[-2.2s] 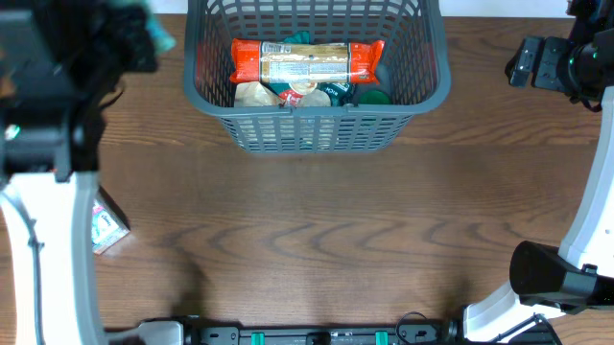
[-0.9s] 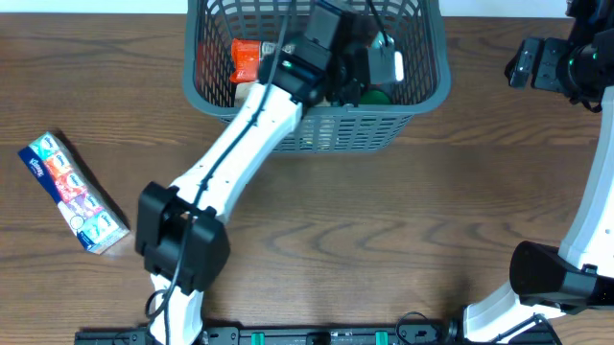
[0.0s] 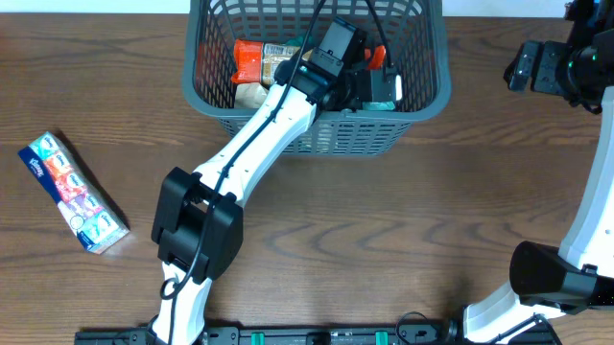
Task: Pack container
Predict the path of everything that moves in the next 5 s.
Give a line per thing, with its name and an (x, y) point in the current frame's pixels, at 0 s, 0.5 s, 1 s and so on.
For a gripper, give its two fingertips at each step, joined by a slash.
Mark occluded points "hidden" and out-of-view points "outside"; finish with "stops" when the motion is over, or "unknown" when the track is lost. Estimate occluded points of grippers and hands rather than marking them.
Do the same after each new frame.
multicoloured tissue multipack: (74, 193) (74, 193) (74, 193) (74, 193) (74, 193) (74, 193) (74, 193) (79, 189) (88, 175) (102, 103) (232, 33)
robot's left gripper: (366, 63)/(368, 112) outside/(312, 19) (12, 84)/(74, 56) (20, 172)/(50, 129) (58, 189)/(94, 158) (55, 183)/(91, 153) (59, 202)/(93, 171) (75, 195)/(110, 172) (93, 186)/(106, 178) (96, 103)/(111, 97) (234, 14)/(246, 33)

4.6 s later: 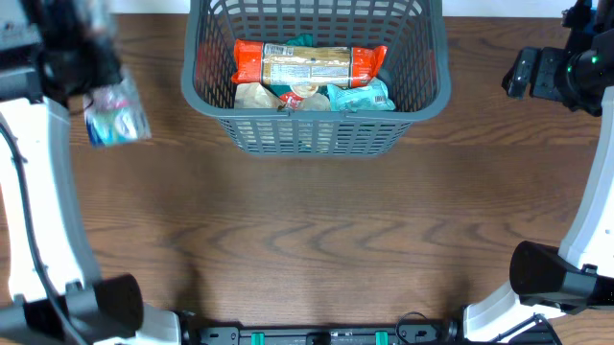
multicoloured tissue multipack: (103, 67) (264, 24) (323, 20) (321, 31) (318, 41) (316, 50) stops
robot's left gripper: (99, 61)/(116, 58) (259, 6)/(268, 28) (312, 7)/(314, 25) (316, 38)/(318, 54) (308, 16)/(321, 63) outside/(242, 39) (73, 49)/(149, 72) (110, 144)/(174, 158) (133, 178)/(189, 184) stops
robot's right gripper: (515, 83)/(578, 95) (511, 83)/(574, 95) (511, 83)/(574, 95) (511, 83)/(573, 96) (511, 83)/(573, 95) (520, 47)/(583, 59) (521, 41)/(593, 51) (501, 149)/(571, 161) (470, 212)/(532, 219) (466, 233)/(527, 239) (468, 235)/(529, 242)

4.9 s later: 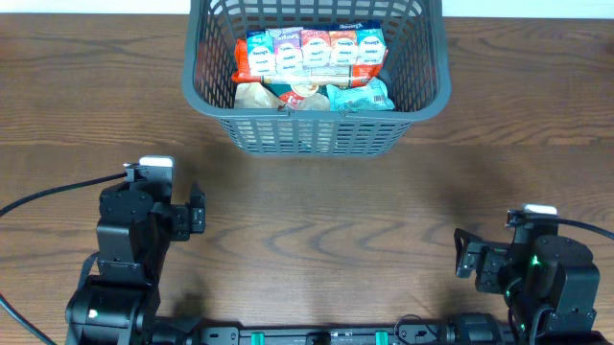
robot's left gripper: (132, 178)/(188, 184) (132, 178)/(188, 184) (132, 178)/(188, 184) (132, 179)/(188, 184) (132, 179)/(188, 184) (132, 179)/(188, 184) (128, 191)/(185, 197) (138, 187)/(195, 197) (158, 190)/(210, 199) (169, 193)/(220, 206) (169, 193)/(220, 206)
robot's right gripper: (466, 233)/(527, 240) (470, 242)/(533, 245) (442, 183)/(497, 181) (429, 193)/(482, 188) stops

